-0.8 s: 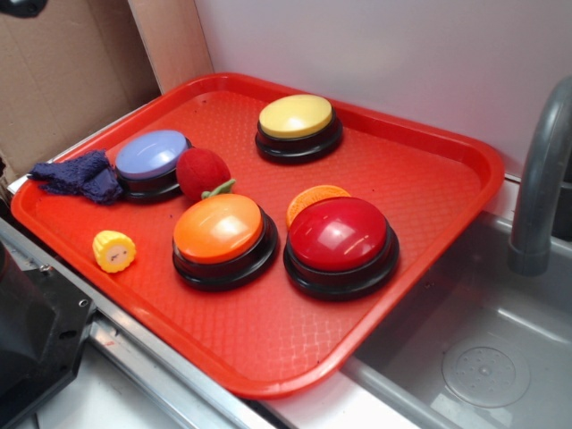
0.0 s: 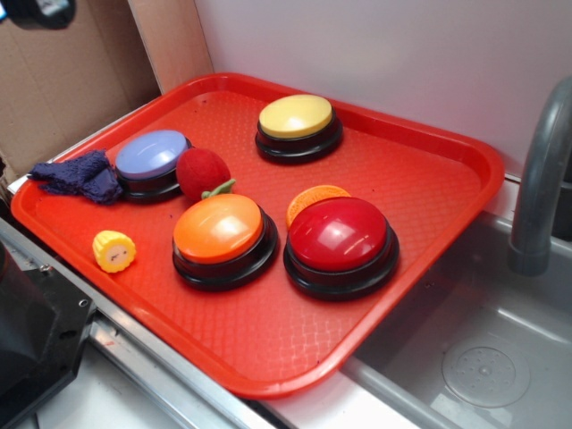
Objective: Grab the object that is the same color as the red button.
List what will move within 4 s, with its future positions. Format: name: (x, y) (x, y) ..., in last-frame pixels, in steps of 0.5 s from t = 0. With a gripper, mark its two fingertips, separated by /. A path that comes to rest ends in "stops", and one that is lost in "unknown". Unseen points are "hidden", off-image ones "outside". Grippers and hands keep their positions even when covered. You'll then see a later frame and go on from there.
red plush apple: (204, 176) (204, 176) (204, 176) (204, 176) (204, 176) (202, 177) (200, 175) (185, 141) (169, 106)
robot's right gripper: (3, 25)/(57, 26) (66, 68)/(136, 54) (127, 121)/(199, 103) (161, 159)/(228, 135) (176, 188)/(239, 162) (177, 204)/(238, 178) (186, 197)/(231, 177) (187, 183)/(227, 175) (172, 121)/(211, 123)

